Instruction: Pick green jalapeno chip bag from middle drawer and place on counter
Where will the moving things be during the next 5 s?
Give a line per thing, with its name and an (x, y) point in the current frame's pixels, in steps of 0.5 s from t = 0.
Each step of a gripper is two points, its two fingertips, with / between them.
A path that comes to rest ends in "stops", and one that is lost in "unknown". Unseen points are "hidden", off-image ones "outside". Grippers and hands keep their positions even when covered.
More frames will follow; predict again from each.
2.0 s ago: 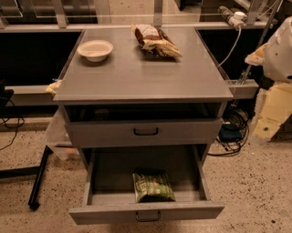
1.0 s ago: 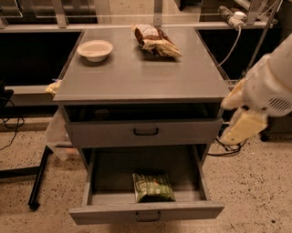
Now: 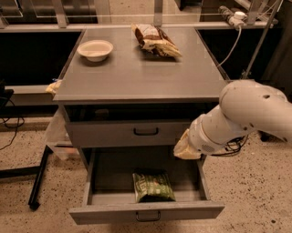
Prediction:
robot gripper with yellow fingers: (176, 156)/(175, 150) (171, 165)/(170, 160) (166, 174)/(165, 169) (159, 181)/(158, 176) (155, 185)/(152, 180) (153, 193)/(151, 171) (151, 201)/(151, 162) (152, 203)/(151, 160) (152, 203)/(150, 164) (152, 202)/(150, 166) (154, 199)/(152, 161)

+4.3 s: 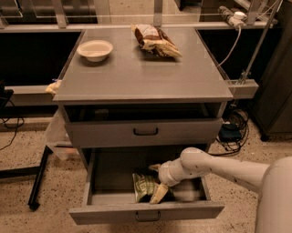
robot gripper with yellow fingers: (152, 203)/(149, 167) (153, 200)/(151, 163) (154, 197)/(153, 158) (156, 191)/(156, 152) (158, 179)/(158, 150) (158, 169)/(159, 152) (158, 168)/(158, 157) (158, 167)/(157, 161) (157, 167)/(156, 164) (156, 170)/(156, 165) (154, 175)/(154, 165)

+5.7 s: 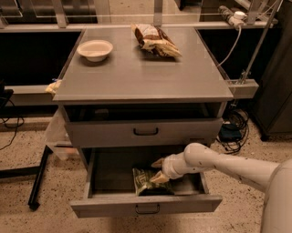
green jalapeno chip bag: (153, 182) (153, 182) (153, 182) (153, 182) (153, 182) (157, 177) (161, 169) (169, 163) (173, 157) (176, 146) (180, 124)
robot gripper with yellow fingers: (151, 181)/(152, 165) (150, 187)/(151, 164) (149, 194)/(151, 163) (150, 192)/(151, 169) (150, 190)/(151, 175) (154, 181)/(155, 170) (159, 172)/(160, 160) (167, 165)/(168, 152) (170, 159)/(171, 146) (174, 148)/(175, 134) (177, 125)/(178, 110)

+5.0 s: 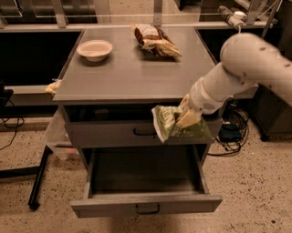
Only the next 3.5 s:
green jalapeno chip bag: (180, 124) (181, 96) (179, 92) (174, 84) (167, 74) (168, 73) (168, 71) (167, 76)
robot gripper with yellow fingers: (177, 125)/(178, 110) (177, 98)/(177, 79) (175, 94)/(176, 75) (171, 85)/(171, 67) (167, 76)/(167, 58) (167, 74)/(167, 57) (167, 73)/(167, 56) (166, 78)/(164, 57)

